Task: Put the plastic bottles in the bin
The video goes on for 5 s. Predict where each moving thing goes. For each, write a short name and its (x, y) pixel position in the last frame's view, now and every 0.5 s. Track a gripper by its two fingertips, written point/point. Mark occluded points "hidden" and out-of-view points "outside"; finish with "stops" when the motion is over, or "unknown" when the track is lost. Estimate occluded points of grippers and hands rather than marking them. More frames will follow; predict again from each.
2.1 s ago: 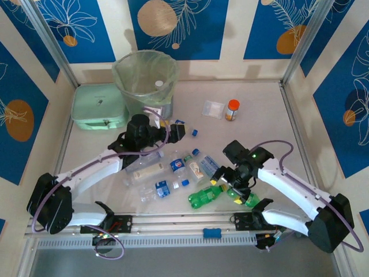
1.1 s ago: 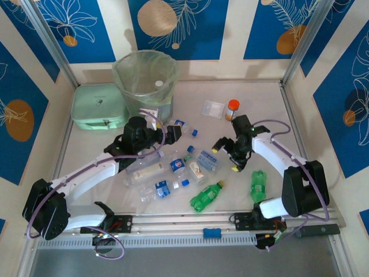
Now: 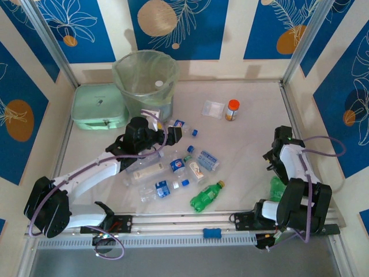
green soda bottle with yellow cap: (277, 192) (271, 194) (264, 195) (261, 197) (261, 197) (261, 197) (259, 190) (254, 173) (248, 155) (223, 130) (197, 106)
robot's left gripper: (163, 125)/(180, 128) (164, 125)/(181, 128) (165, 125)/(181, 129) (162, 126)/(179, 130) (158, 126)/(175, 130) (151, 124)/(168, 126) (150, 123)/(167, 125) (148, 123)/(165, 125) (147, 123)/(164, 124) (138, 123)/(154, 120) (142, 113)/(152, 107)
robot's right gripper: (273, 163)/(287, 180) (273, 166)/(285, 184) (254, 167)/(267, 184) (246, 159)/(261, 176) (251, 173)/(260, 193) (256, 180)/(262, 198) (254, 187)/(258, 203) (254, 183)/(257, 194) (233, 156)/(242, 164) (214, 126)/(226, 129) (189, 121)/(198, 119)

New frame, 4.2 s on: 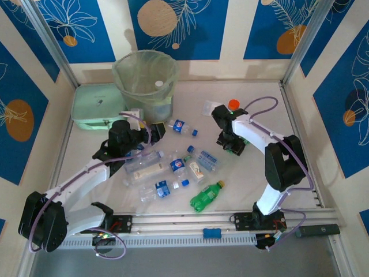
green soda bottle with yellow cap: (239, 144) (213, 120) (195, 106) (188, 108) (181, 110) (158, 72) (147, 58) (147, 74) hidden hidden (138, 100)
robot's left gripper: (145, 123)/(162, 123) (136, 122)/(150, 118) (152, 108)/(159, 101) (178, 116)/(186, 110) (182, 115)/(187, 112) (156, 66)/(164, 64) (141, 50)/(152, 48) (145, 75)/(155, 75) (140, 71)/(159, 72) (151, 85)/(170, 91) (165, 138)/(181, 143)
robot's right gripper: (227, 146)/(237, 152) (199, 111)/(211, 113) (182, 131)/(189, 127) (178, 138)/(185, 131) (178, 138)/(185, 130) (184, 137)/(196, 126) (201, 130)/(216, 127) (208, 128)/(224, 129) (210, 129)/(225, 132) (210, 146)/(227, 156) (215, 176)/(230, 188)

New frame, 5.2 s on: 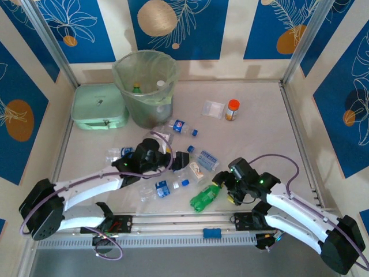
green soda bottle with yellow cap: (206, 197) (205, 198) (205, 198) (204, 195) (201, 173) (198, 150) (196, 140) (194, 139) (188, 133) (169, 109) (149, 76)
robot's left gripper: (172, 150)/(188, 154) (178, 145)/(195, 148) (172, 144)/(189, 147) (165, 146)/(183, 148) (162, 145)/(180, 147) (176, 140)/(192, 146) (183, 143)/(198, 151) (189, 142)/(198, 147) (185, 138)/(194, 142) (163, 122)/(173, 124) (142, 66)/(153, 67)
robot's right gripper: (216, 183)/(229, 196) (210, 181)/(222, 194) (206, 184)/(219, 197) (206, 183)/(214, 191) (205, 158)/(213, 165) (203, 136)/(210, 141) (194, 131)/(201, 135) (192, 129)/(199, 133) (189, 120)/(201, 128) (200, 116)/(212, 125) (201, 120)/(212, 129)

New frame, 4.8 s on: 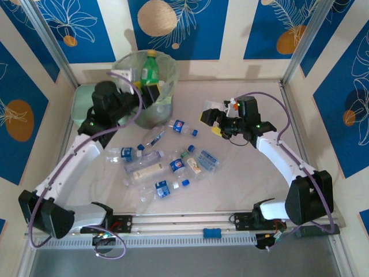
green soda bottle with yellow cap: (150, 75) (149, 78) (148, 81) (145, 93) (143, 100) stops
robot's left gripper: (147, 84)/(158, 85) (141, 60)/(152, 60) (140, 79)/(153, 79) (135, 74)/(154, 76) (148, 97)/(167, 104) (154, 143)/(171, 149) (158, 170)/(174, 182) (157, 177)/(171, 192) (154, 182)/(167, 195) (158, 184)/(168, 194) (160, 182)/(169, 191)
robot's right gripper: (200, 119)/(212, 128) (203, 123)/(215, 132) (206, 123)/(218, 131) (205, 123)/(217, 132) (200, 122)/(212, 132) (200, 116)/(211, 127) (206, 118)/(217, 129) stops

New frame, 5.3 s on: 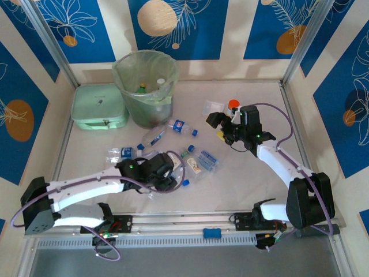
clear bottle with blue label and white cap: (161, 184) (159, 131) (156, 79) (148, 63) (148, 76) (149, 87) (150, 94) stops
robot's left gripper: (164, 173)/(173, 182) (163, 128)/(174, 134) (154, 75)/(166, 79) (141, 53)/(153, 56) (146, 66)/(158, 70) (141, 63)/(161, 68) (144, 84)/(162, 87) (141, 129)/(156, 127) (142, 134)/(155, 129) (144, 134)/(157, 129) (146, 135)/(159, 131)
robot's right gripper: (207, 120)/(218, 132) (207, 121)/(218, 133) (211, 120)/(221, 132) (214, 120)/(225, 131) (217, 123)/(228, 134) (216, 127)/(229, 136) (198, 137)/(216, 136) (193, 151)/(209, 144) (193, 152)/(206, 143) (195, 148)/(208, 140) (196, 150)/(206, 143)

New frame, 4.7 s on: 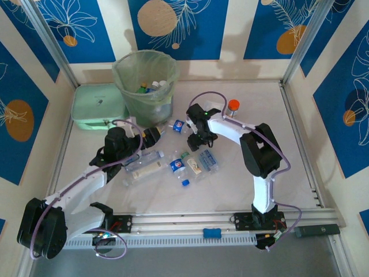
clear water bottle with blue cap: (206, 159) (208, 159) (209, 154) (209, 145) (208, 141) (204, 142) (191, 123) (168, 81) (157, 66) (154, 76) (152, 82)
robot's left gripper: (145, 135)/(159, 130) (147, 135)/(160, 130) (158, 135)/(174, 134) (193, 142)/(208, 146) (203, 143)/(215, 146) (206, 142)/(212, 144) (190, 134)/(197, 135) (161, 76)/(170, 79) (147, 59)/(156, 62) (144, 70)/(153, 72) (136, 63)/(157, 67)
robot's right gripper: (196, 147)/(208, 140) (197, 149)/(204, 145) (200, 133)/(206, 132) (210, 123)/(215, 125) (210, 122)/(214, 125) (206, 119)/(214, 126) (216, 113)/(226, 122) (211, 121)/(221, 130) (210, 124)/(220, 133) (210, 124)/(222, 133) (205, 127)/(219, 135)

